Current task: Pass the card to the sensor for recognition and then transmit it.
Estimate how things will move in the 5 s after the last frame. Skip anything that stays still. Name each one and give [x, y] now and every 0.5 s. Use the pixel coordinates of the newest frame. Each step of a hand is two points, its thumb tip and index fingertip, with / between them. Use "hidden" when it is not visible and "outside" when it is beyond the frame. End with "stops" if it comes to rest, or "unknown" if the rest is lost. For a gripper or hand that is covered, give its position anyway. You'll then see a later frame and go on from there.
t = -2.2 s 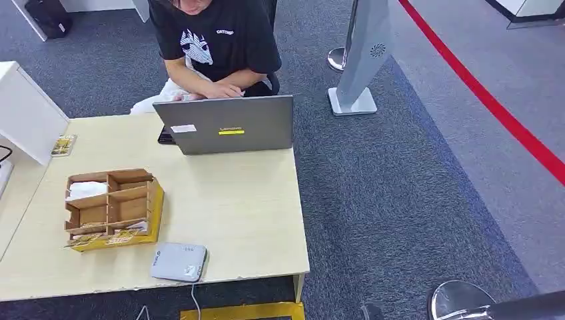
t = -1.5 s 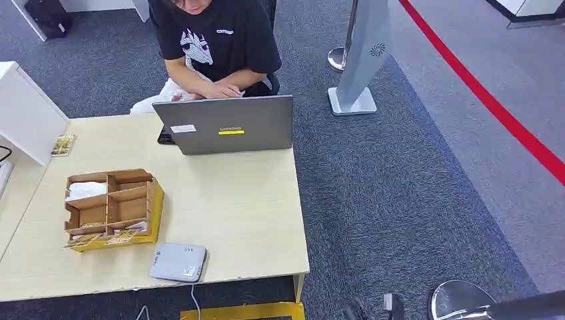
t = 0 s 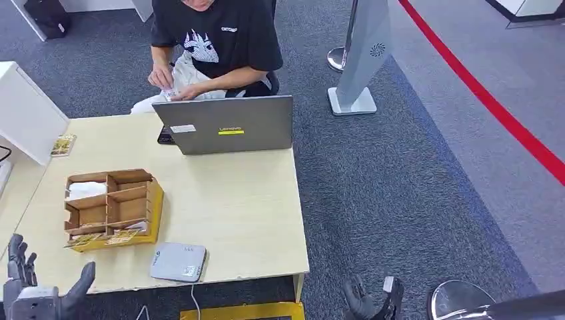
white ID card: [169, 93] [121, 94] [98, 123] [95, 155] [98, 158] [143, 214] [163, 259] [168, 268] [153, 254] [109, 207] [85, 193]
left robot hand: [91, 264]/[33, 255] [96, 230]/[46, 189] [98, 197]/[63, 136] [98, 162]/[77, 111] [99, 165]/[96, 150] [145, 216]/[142, 206] [167, 252]/[163, 244] [169, 263]/[165, 255] [160, 247]/[156, 239] [112, 206]/[107, 199] [87, 195]/[82, 187]
right robot hand: [346, 284]/[358, 276] [335, 276]/[346, 268] [324, 271]/[335, 262] [316, 267]/[325, 258] [317, 267]/[326, 258] [331, 275]/[341, 266] [341, 282]/[351, 274] [340, 283]/[351, 276] [337, 283]/[348, 274] [324, 279]/[334, 269] [317, 276]/[327, 266]
human hand on the left: [170, 85]/[166, 88] [117, 88]/[111, 94] [93, 117]/[86, 124] [90, 147]/[80, 151] [85, 127]/[75, 129] [116, 103]/[112, 111] [135, 110]/[132, 117] [151, 106]/[148, 115] [158, 105]/[156, 115] [137, 99]/[137, 109] [105, 126]/[108, 137]
human hand on the right: [177, 90]/[171, 98] [173, 88]/[166, 94] [173, 89]/[167, 93] [174, 89]/[168, 92] [173, 88]/[166, 92] [166, 85]/[163, 92] [160, 79]/[161, 91] [159, 78]/[164, 89] [161, 79]/[166, 89] [160, 77]/[159, 86] [160, 79]/[158, 87]

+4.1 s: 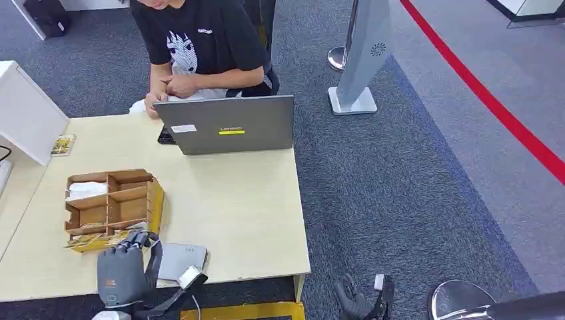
white ID card: [148, 250] [99, 196] [81, 192] [64, 188] [74, 160] [100, 136] stops
yellow printed card: [122, 236] [122, 236] [122, 236] [122, 236] [122, 236] [122, 236] [122, 236] [122, 236] [122, 236] [124, 233] [117, 226]
left robot hand: [157, 242]/[153, 235] [101, 197]/[95, 190] [83, 194]/[79, 186] [65, 191]/[62, 182] [75, 196]/[62, 169] [109, 222]/[94, 173] [131, 245]/[129, 194] [121, 252]/[118, 203] [120, 249]/[115, 205] [124, 241]/[121, 217] [120, 229]/[116, 215]
right robot hand: [336, 283]/[347, 274] [320, 278]/[331, 268] [316, 276]/[326, 266] [313, 273]/[321, 264] [312, 274]/[322, 265] [316, 275]/[326, 266] [322, 275]/[333, 265] stops
human hand on the left: [158, 105]/[155, 115] [132, 97]/[132, 107] [98, 133]/[102, 145] [64, 170]/[71, 182] [72, 150]/[74, 156] [115, 113]/[111, 120] [161, 97]/[159, 105] [185, 95]/[183, 102] stops
human hand on the right: [162, 80]/[166, 89] [160, 77]/[157, 86] [160, 80]/[158, 87] [161, 82]/[160, 88] [162, 82]/[160, 88] [162, 82]/[159, 89] [177, 82]/[178, 92] [211, 85]/[219, 94] [221, 87]/[230, 95] [224, 88]/[235, 95] [226, 88]/[237, 95]

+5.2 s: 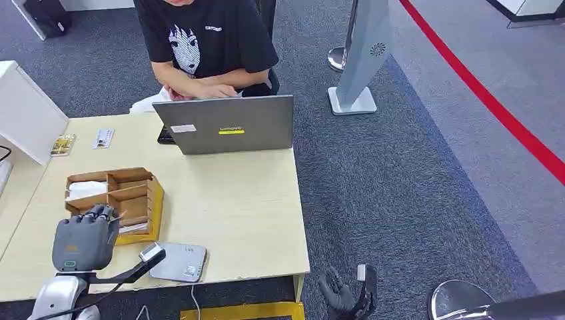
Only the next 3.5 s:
yellow printed card: [111, 221] [67, 171] [101, 143] [134, 116] [168, 88] [175, 91] stops
left robot hand: [116, 223]/[111, 210] [73, 176]/[72, 165] [65, 207]/[48, 202] [57, 239]/[24, 238] [49, 270]/[0, 274] outside outside outside
right robot hand: [320, 278]/[331, 268] [318, 278]/[328, 268] [324, 283]/[335, 273] [331, 288]/[342, 279] [337, 293]/[349, 285] [351, 309]/[360, 300] [343, 304]/[352, 296] [340, 303]/[347, 293]
human hand on the left: [185, 95]/[185, 102] [113, 90]/[109, 107] [129, 89]/[125, 103] [145, 88]/[141, 99] [161, 88]/[157, 95] [157, 100]/[155, 109] [150, 107]/[148, 117] [149, 106]/[148, 116]
human hand on the right: [226, 88]/[237, 95] [169, 88]/[162, 92] [169, 88]/[162, 93] [170, 87]/[162, 93] [171, 86]/[162, 94] [177, 86]/[168, 96] stops

